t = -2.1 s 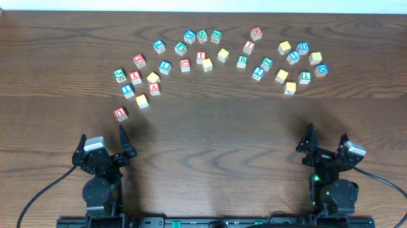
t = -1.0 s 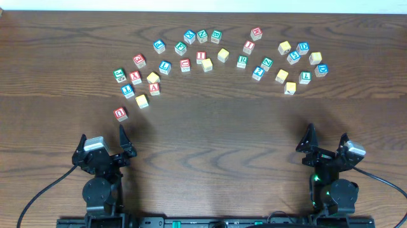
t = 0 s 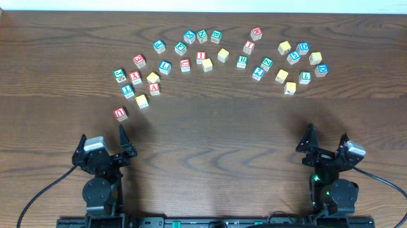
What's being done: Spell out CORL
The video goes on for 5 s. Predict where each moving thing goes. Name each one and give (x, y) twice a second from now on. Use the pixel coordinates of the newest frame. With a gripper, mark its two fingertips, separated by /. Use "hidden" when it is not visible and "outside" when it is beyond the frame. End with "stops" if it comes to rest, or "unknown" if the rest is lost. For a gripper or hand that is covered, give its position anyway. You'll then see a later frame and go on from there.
robot's left gripper: (87, 135)/(120, 127) (87, 135)/(120, 127) (89, 134)/(123, 127) (92, 132)/(125, 125) (94, 100)/(130, 96) (105, 71)/(139, 69) (103, 66)/(138, 64) (103, 69)/(138, 66) (105, 74)/(139, 72) (104, 70)/(138, 65) (115, 93)/(145, 83)
robot's right gripper: (311, 124)/(342, 133) (311, 124)/(342, 133) (311, 124)/(342, 133) (311, 124)/(342, 133) (311, 124)/(342, 133) (311, 124)/(341, 132) (299, 124)/(330, 126) (305, 102)/(341, 101) (292, 64)/(326, 63) (284, 60)/(316, 60) (294, 47)/(327, 48)

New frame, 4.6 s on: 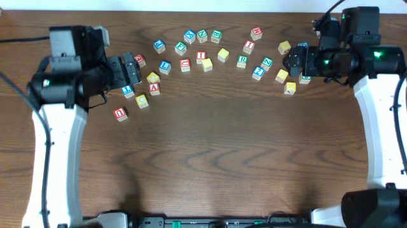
robot's left gripper: (104, 73)/(138, 66) (118, 96)/(146, 86) (130, 102)/(144, 96) (131, 100)/(146, 95) (132, 102)/(147, 97) (135, 104)/(146, 100) (135, 102)/(146, 99) (137, 104)/(145, 101) (137, 105)/(144, 103) (157, 89)/(165, 88) (183, 99)/(191, 99)
robot's right gripper: (284, 60)/(316, 61) (293, 47)/(326, 48) (293, 52)/(326, 53) stops

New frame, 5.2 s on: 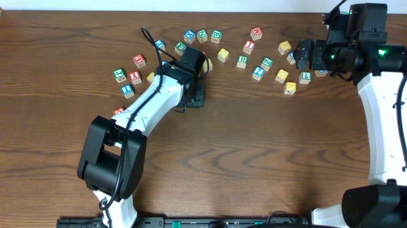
robot's left gripper: (188, 100)/(196, 101) (191, 98)/(198, 99) (191, 99)/(198, 100) (191, 105)/(198, 106) (198, 105)/(205, 106) (199, 102)/(206, 103) (197, 103)/(207, 104) (196, 102)/(208, 104) (197, 103)/(207, 104) (192, 103)/(202, 104) (192, 102)/(202, 104)

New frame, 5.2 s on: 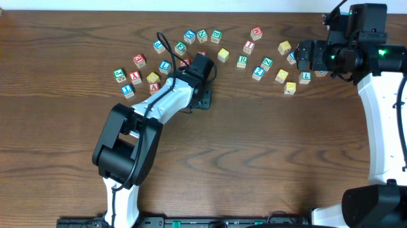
robot's left gripper: (193, 99)/(204, 101) (180, 76)/(195, 77) (156, 82)/(172, 81) (151, 80)/(168, 79) (126, 67)/(144, 64) (124, 67)/(142, 64) (124, 69)/(142, 66) stops
robot's right gripper: (295, 53)/(328, 54) (295, 53)/(329, 54) (283, 53)/(315, 53) (257, 65)/(285, 64) (246, 39)/(273, 39) (224, 27)/(248, 32) (215, 48)/(232, 52) (218, 53)/(233, 57) (217, 50)/(231, 55) (218, 49)/(231, 54) (222, 53)/(230, 55)

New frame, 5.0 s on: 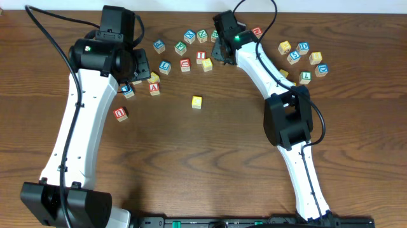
yellow O letter block: hidden hidden hidden hidden hidden hidden (218, 94) (213, 101) stops
robot's right gripper: (222, 53)/(230, 55) (220, 57)/(234, 56) (222, 57)/(232, 56) (223, 60)/(232, 60) (225, 59)/(231, 58) (226, 74)/(230, 74) (214, 97)/(219, 96) (207, 105)/(219, 102) (206, 104)/(220, 101) (219, 72)/(232, 71) (224, 98)/(233, 96)

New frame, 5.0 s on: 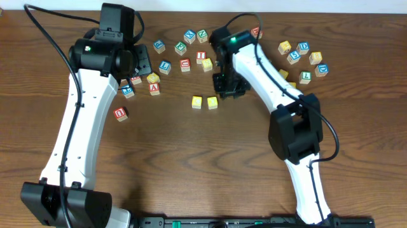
yellow O letter block: (212, 103) (212, 103) (212, 103) (212, 103) (211, 103) (205, 105) (203, 105) (202, 105) (200, 105) stops
robot's right gripper: (224, 98)/(233, 96) (213, 101)/(220, 99) (224, 98)/(224, 98) (223, 104)/(223, 104) (218, 105)/(218, 105) (212, 106)/(212, 106) (212, 111)/(212, 111) (207, 111)/(207, 111) (209, 119)/(209, 119) (197, 118)/(197, 118) (198, 113)/(198, 113)

